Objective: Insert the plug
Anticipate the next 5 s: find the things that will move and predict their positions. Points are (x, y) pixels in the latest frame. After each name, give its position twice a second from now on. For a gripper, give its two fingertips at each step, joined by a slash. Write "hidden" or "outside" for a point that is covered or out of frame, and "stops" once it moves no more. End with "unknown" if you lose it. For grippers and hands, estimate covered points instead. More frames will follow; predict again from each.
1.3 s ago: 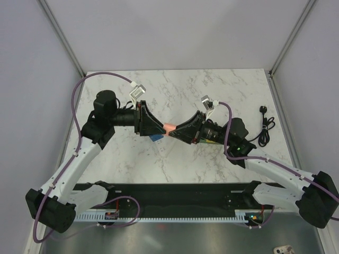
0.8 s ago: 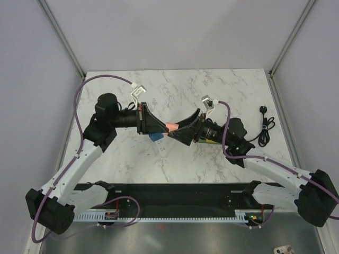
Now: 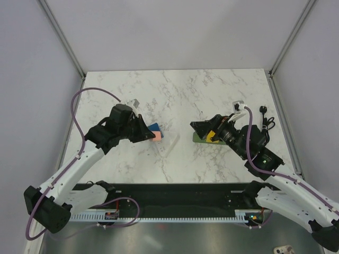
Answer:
pink plug adapter: (155, 136) (155, 139) (157, 143) (159, 147) (159, 147) (160, 148) (162, 147) (162, 147) (162, 144) (161, 147) (161, 149)
robot's left gripper: (152, 136)/(153, 135) (153, 143)/(154, 142) (155, 146)/(156, 145) (157, 146)/(158, 145) (157, 145)/(158, 144) (158, 146)/(159, 145) (160, 145)/(161, 145) (161, 147)/(162, 146) (160, 141)/(161, 141) (159, 145)/(160, 145) (159, 146)/(161, 146)
robot's right gripper: (191, 122)/(204, 121) (193, 122)/(207, 122) (195, 122)/(210, 122) (195, 124)/(210, 123) (196, 124)/(211, 124) (196, 124)/(211, 124) (197, 124)/(212, 124) (197, 124)/(212, 124) (198, 125)/(213, 125) stops

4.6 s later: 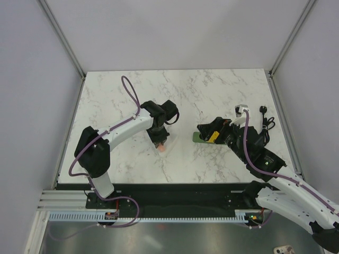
robot's left gripper: (159, 145)/(160, 145) (159, 146)/(161, 146) (161, 146)/(162, 146) (160, 147)/(161, 146) (160, 146)/(161, 145) (160, 146)/(161, 145) (162, 145)/(163, 145) (163, 145)/(164, 145) (164, 147)/(165, 146) (163, 147)/(166, 145) (155, 138)/(173, 132)

